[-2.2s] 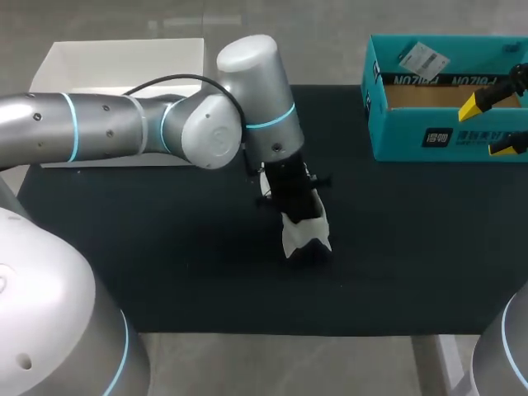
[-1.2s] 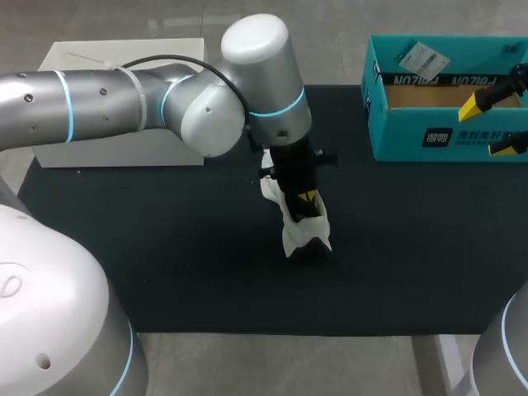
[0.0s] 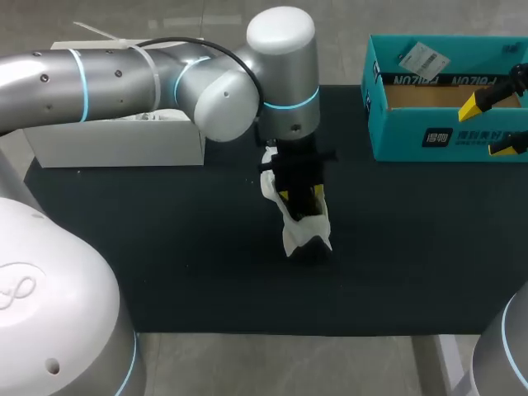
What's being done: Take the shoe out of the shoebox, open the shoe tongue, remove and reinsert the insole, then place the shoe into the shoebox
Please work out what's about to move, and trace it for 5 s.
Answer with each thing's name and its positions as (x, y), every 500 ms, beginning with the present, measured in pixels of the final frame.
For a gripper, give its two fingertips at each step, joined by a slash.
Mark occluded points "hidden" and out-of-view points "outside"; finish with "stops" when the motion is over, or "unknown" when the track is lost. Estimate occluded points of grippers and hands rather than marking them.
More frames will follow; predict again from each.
robot's left gripper: (313, 192)/(290, 197) (319, 191)/(280, 199) (320, 186)/(280, 195) (313, 161)/(275, 172) (299, 143)/(279, 150) (283, 162)/(283, 162) (283, 179)/(283, 179) (285, 175)/(285, 175) (284, 175)/(284, 175) (288, 179)/(288, 179) (290, 189)/(290, 189)

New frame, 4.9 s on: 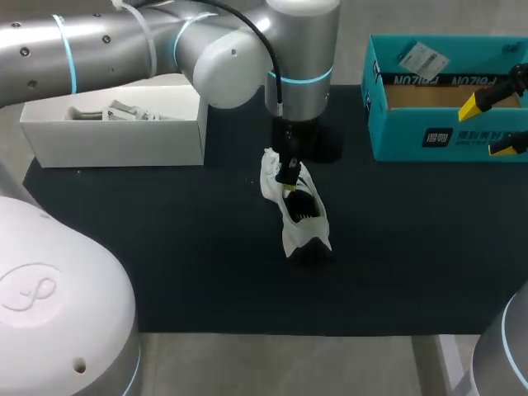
white sneaker with black heel: (296, 205) (296, 205) (296, 205) (296, 205) (296, 205) (296, 205) (296, 205) (293, 204) (293, 187) (300, 148) (296, 125)
robot's left gripper: (290, 189)/(290, 189) (291, 189)/(291, 189) (295, 209)/(295, 209) (296, 214)/(297, 216) (301, 212)/(312, 239) (303, 221)/(315, 254) (304, 227)/(316, 260) (310, 242)/(315, 254) (314, 235)/(317, 240) (314, 190)/(314, 194) (302, 164)/(303, 169)

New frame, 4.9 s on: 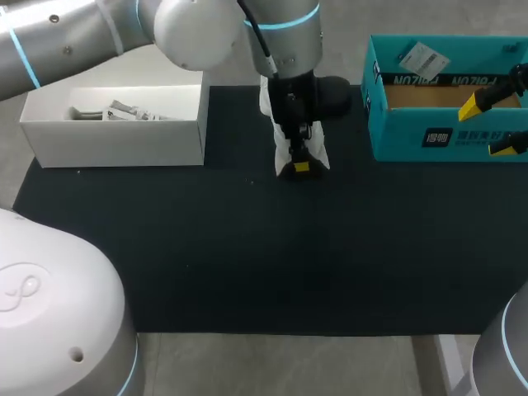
white sneaker with black heel: (295, 125) (298, 128) (276, 90) (237, 57) (183, 40) (151, 30) (149, 29) (123, 22) (103, 20) (84, 17) (80, 17)
robot's left gripper: (303, 164)/(303, 169) (301, 168)/(300, 172) (267, 131)/(265, 134) (224, 96)/(222, 100) (167, 74)/(165, 78) (132, 61)/(130, 64) (133, 61)/(131, 64) (101, 52)/(98, 56) (83, 42)/(81, 45) (66, 44)/(64, 48) (65, 48)/(64, 51)

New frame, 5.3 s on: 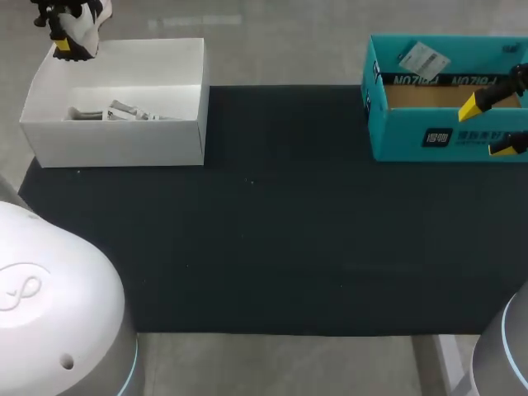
white sneaker with black heel: (81, 17) (91, 24) (101, 31) (108, 41) (111, 55) (116, 58) (120, 62) (125, 71) (128, 87) (130, 94) (131, 96)
robot's left gripper: (66, 46)/(65, 49) (43, 41)/(39, 43) (46, 42)/(40, 43) (50, 43)/(45, 43) (48, 49)/(42, 48) (56, 56)/(51, 55) (59, 56)/(53, 55) (66, 71)/(62, 70) (73, 86)/(69, 85) (78, 100)/(74, 99) (88, 86)/(64, 85)

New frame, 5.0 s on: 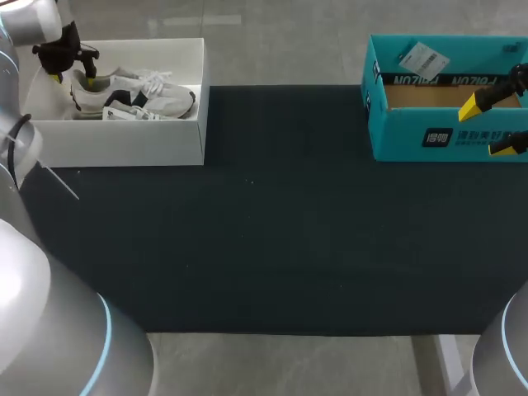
white sneaker with loose laces: (124, 129) (124, 129) (124, 129) (124, 129) (124, 129) (124, 129) (124, 129) (124, 129) (124, 129) (124, 129) (127, 117)
robot's left gripper: (88, 86)/(64, 85) (85, 72)/(50, 72) (77, 71)/(41, 69) (80, 72)/(45, 73) (86, 97)/(50, 95) (86, 118)/(49, 116) (87, 113)/(49, 112) (86, 110)/(48, 109) (89, 114)/(52, 113) (89, 128)/(56, 127) (76, 130)/(68, 129)

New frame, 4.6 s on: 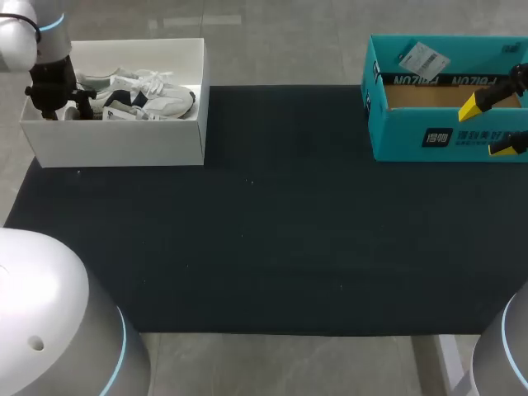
white sneaker with loose laces: (124, 129) (128, 114) (123, 107) (116, 94) (108, 72) (101, 51) (102, 46) (115, 46) (145, 54) (188, 68) (217, 75)
robot's left gripper: (86, 129)/(58, 128) (74, 129)/(71, 129) (71, 122)/(68, 121) (60, 106)/(58, 105) (49, 79)/(47, 78) (40, 56)/(38, 55) (38, 47)/(36, 46) (46, 50)/(45, 49) (67, 55)/(65, 54) (117, 63)/(114, 62) (162, 73)/(159, 71)

